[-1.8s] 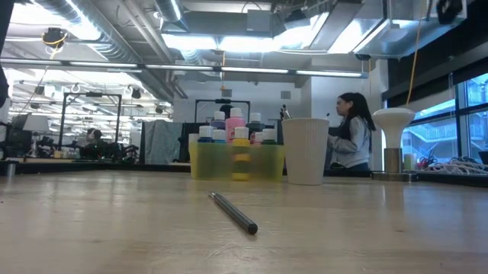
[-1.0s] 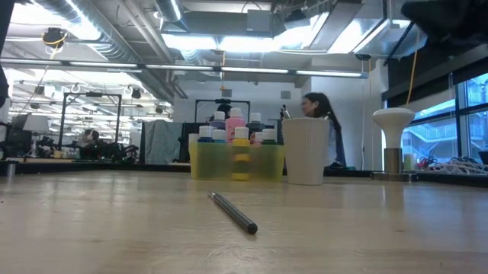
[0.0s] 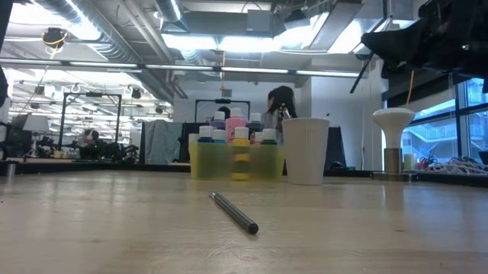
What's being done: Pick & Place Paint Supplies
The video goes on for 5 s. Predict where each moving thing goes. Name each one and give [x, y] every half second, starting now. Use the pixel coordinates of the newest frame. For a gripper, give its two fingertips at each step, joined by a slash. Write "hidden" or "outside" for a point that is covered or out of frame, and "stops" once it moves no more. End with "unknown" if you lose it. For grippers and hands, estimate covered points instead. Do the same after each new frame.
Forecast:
thin dark paintbrush: [371, 55] [347, 50] [327, 75] [314, 120] [310, 143] stops
robot's right gripper: [362, 37]/[361, 38] [339, 35]/[339, 36] [309, 61]/[308, 62] [307, 67]/[306, 70] [313, 32]/[310, 36] outside outside outside outside outside outside

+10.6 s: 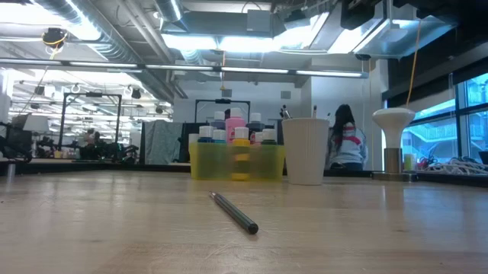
orange paint bottle with black stripes: hidden hidden [73, 102] [207, 101] [225, 99] [227, 110] [229, 114] [228, 130] [228, 146] [230, 153] [230, 153]
robot's left gripper: outside outside [132, 53]/[134, 49] [211, 85]/[215, 80] [223, 85]/[227, 83] [226, 97]/[230, 95] [228, 99]/[231, 97] [228, 115]/[231, 114] [233, 127]/[237, 126] [234, 122]/[239, 120] [233, 64]/[237, 58]

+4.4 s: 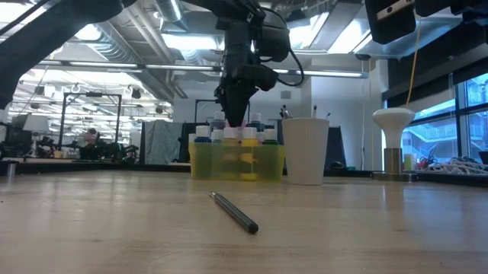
robot's left gripper: [234, 126]/[238, 124] [235, 77]/[239, 72] outside outside [120, 9]/outside [97, 30]/[80, 15] [30, 15]/outside outside outside outside outside
robot's right gripper: outside outside outside outside outside outside [199, 52]/[206, 61] [179, 106]/[188, 114] [179, 141]/[189, 147] [177, 149]/[199, 159] [186, 178]/[212, 188]

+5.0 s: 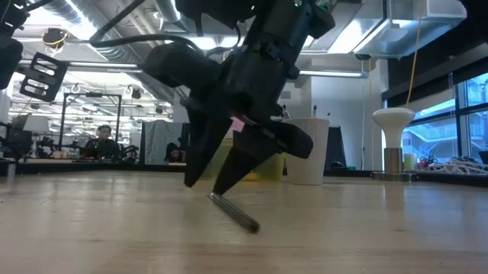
black paintbrush with silver ferrule: [235, 213] [238, 212] [238, 212] [242, 208] stops
robot's right gripper: [186, 178]/[212, 188] [199, 185]/[223, 193] [185, 178]/[210, 190] [163, 162]/[188, 179] [144, 95]/[165, 117] outside outside [80, 59]/[95, 72] [136, 120]/[150, 123] [149, 156]/[164, 157] [155, 172]/[170, 173]

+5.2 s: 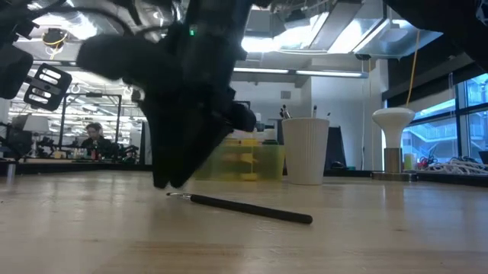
black paintbrush with silver ferrule: [243, 208] [244, 207] [248, 206] [254, 203] [260, 179] [271, 133] hidden hidden hidden hidden hidden
robot's left gripper: outside outside outside outside outside outside [2, 35]/outside [59, 63]/[40, 59] [120, 85]/[113, 82] [116, 74]/[109, 69] [113, 64]/[106, 59]
robot's right gripper: [157, 177]/[172, 178] [163, 199]/[177, 198] [173, 200]/[180, 200] [179, 201]/[180, 201] [181, 194]/[181, 194] [207, 97]/[207, 97] outside outside outside outside outside

